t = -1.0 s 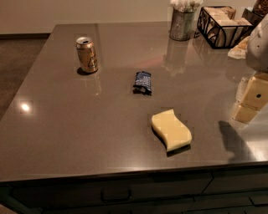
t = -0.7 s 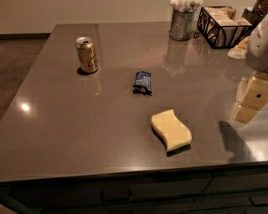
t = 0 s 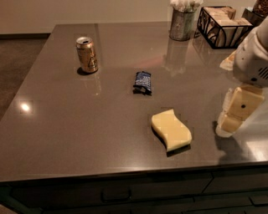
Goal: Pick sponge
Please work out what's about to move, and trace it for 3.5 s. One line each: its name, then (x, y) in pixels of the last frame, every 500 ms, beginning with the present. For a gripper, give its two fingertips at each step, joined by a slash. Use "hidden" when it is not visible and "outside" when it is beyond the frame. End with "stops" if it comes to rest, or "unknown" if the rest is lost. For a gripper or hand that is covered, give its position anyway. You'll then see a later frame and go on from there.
yellow sponge: (171, 130) (171, 130) (171, 130) (171, 131) (170, 131) (169, 127) (170, 113) (172, 102)
robot gripper: (222, 134)/(222, 66) (202, 148)/(202, 83) (189, 154)/(191, 95) (181, 155)/(184, 103) (173, 157)/(177, 112) (171, 148)/(175, 121) (174, 132)/(177, 107) (176, 121)/(179, 95)

